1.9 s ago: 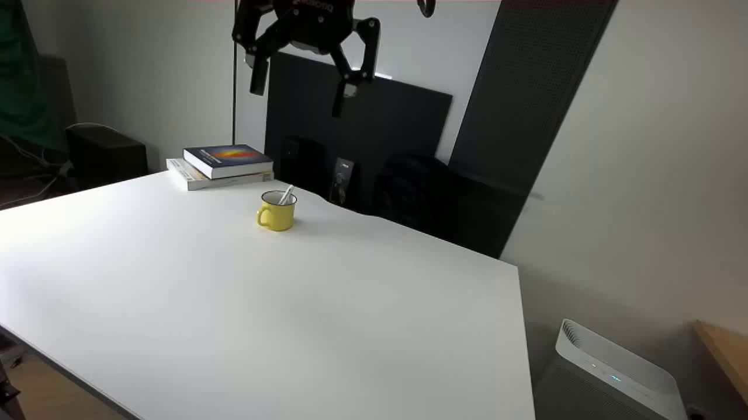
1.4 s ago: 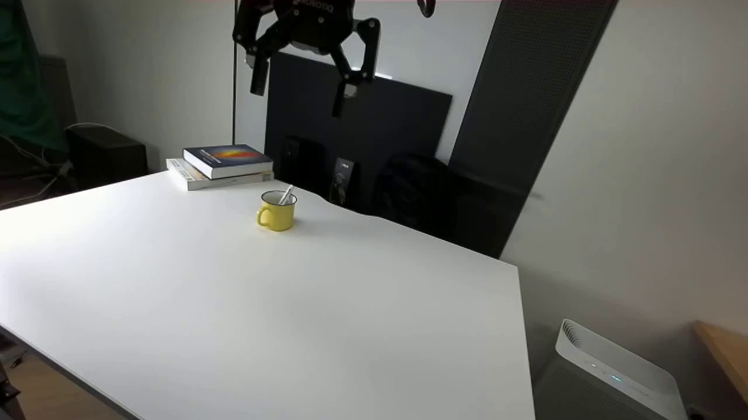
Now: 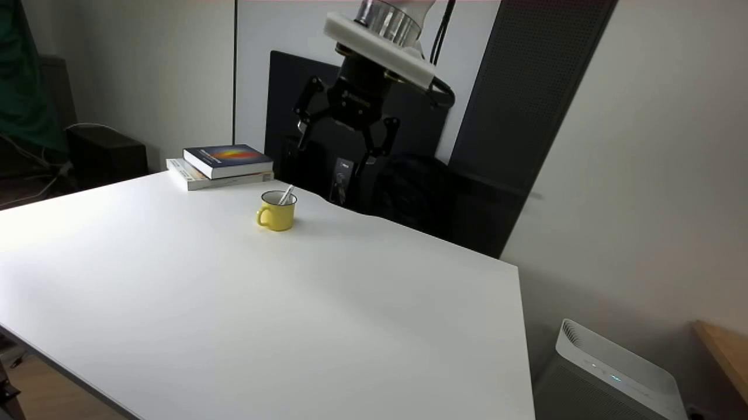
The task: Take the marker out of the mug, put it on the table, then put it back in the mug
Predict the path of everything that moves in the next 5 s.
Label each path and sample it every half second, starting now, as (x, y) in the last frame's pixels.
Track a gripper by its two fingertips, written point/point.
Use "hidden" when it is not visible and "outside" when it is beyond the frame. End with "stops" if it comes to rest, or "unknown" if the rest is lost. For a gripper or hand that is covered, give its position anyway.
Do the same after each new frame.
gripper: (356, 174)/(304, 151) (365, 193)/(325, 169) (350, 199)/(315, 175) (342, 193)/(308, 168) (342, 193)/(308, 168) (328, 215)/(297, 190) (312, 229)/(282, 209) (308, 219)/(278, 207) (313, 215)/(283, 208) (313, 210)/(282, 205) (319, 203)/(289, 200)

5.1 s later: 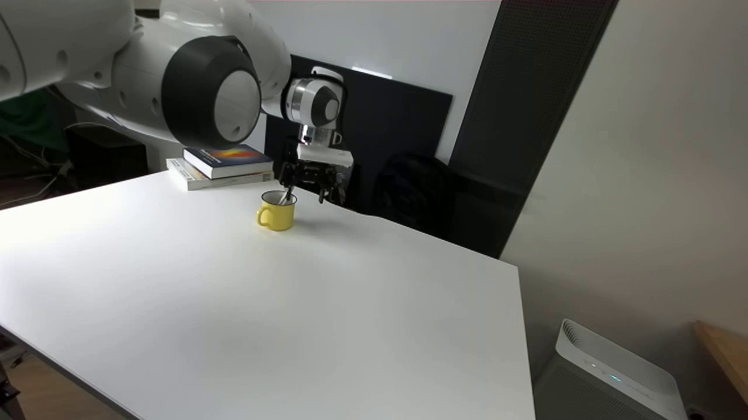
gripper: (320, 202)/(290, 200) (313, 203)/(283, 200) (309, 204)/(280, 199) (309, 203)/(280, 195) (308, 204)/(278, 196) (305, 201)/(276, 196) (306, 199)/(278, 200) (304, 200)/(276, 202) (302, 192)/(274, 195) (302, 191)/(274, 194) (302, 184)/(274, 188)

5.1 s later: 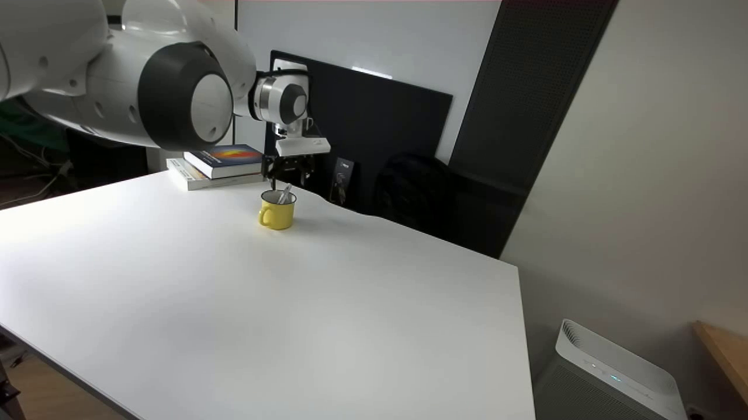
gripper: (303, 184)/(275, 188) (298, 186)/(283, 188) (291, 187)/(290, 187) (292, 184)/(287, 185) (303, 181)/(284, 184) (310, 178)/(282, 182) (311, 179)/(282, 182) (312, 183)/(283, 185) (310, 187)/(280, 185) (309, 187)/(281, 184) (302, 190)/(288, 188)

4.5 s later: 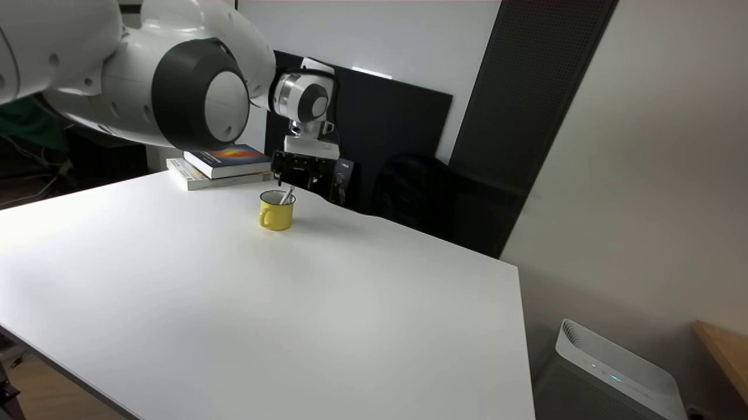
white marker with blue cap: (280, 204) (281, 203) (282, 200) (279, 190) (271, 177) (263, 173) (267, 190) (275, 211) (278, 238) (267, 266) (255, 266)
gripper: (309, 188)/(281, 184) (301, 190)/(289, 188) (295, 187)/(289, 186) (288, 176)/(282, 175) (278, 159)/(273, 159) (270, 152)/(264, 151) (272, 174)/(266, 172) (281, 197)/(275, 195) (288, 223)/(281, 221) (294, 239)/(277, 234) (306, 228)/(275, 226)

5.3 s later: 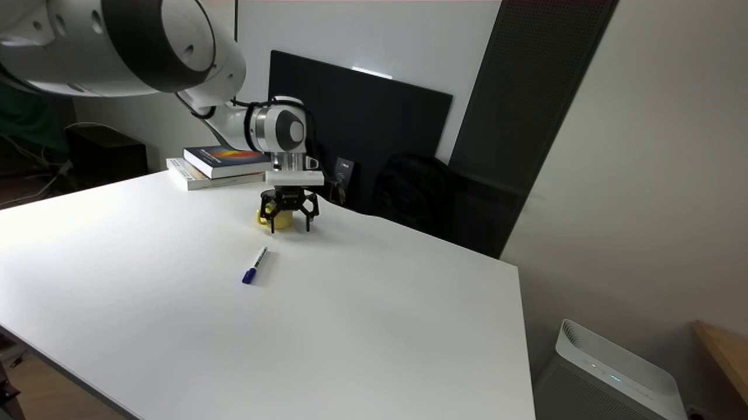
gripper: (307, 230)/(275, 232) (292, 228)/(260, 233) (277, 228)/(244, 231) (279, 236)/(242, 236) (276, 262)/(234, 258) (274, 262)/(232, 257) (273, 262)/(233, 258) (277, 262)/(239, 255) (279, 268)/(242, 261) (275, 272)/(241, 265) (268, 275)/(253, 272)

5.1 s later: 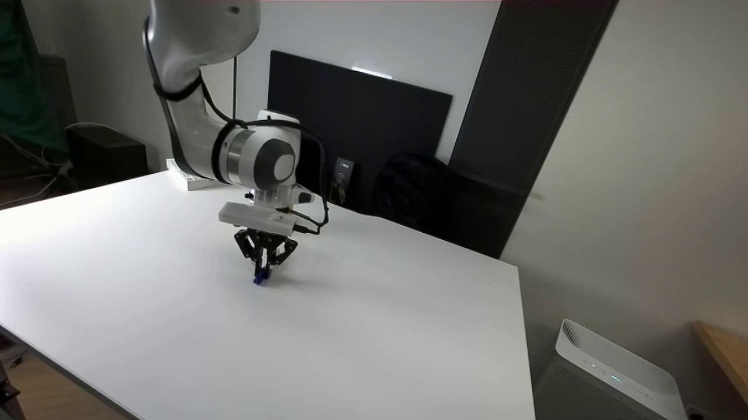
white marker with blue cap: (262, 266) (268, 256) (286, 222) (305, 194) (299, 169) (286, 166) (281, 179) stops
gripper: (268, 275)/(259, 273) (271, 268)/(264, 266) (289, 234)/(283, 232) (309, 207)/(303, 206) (303, 181)/(297, 179) (285, 180)/(279, 177) (274, 194)/(269, 190) stops

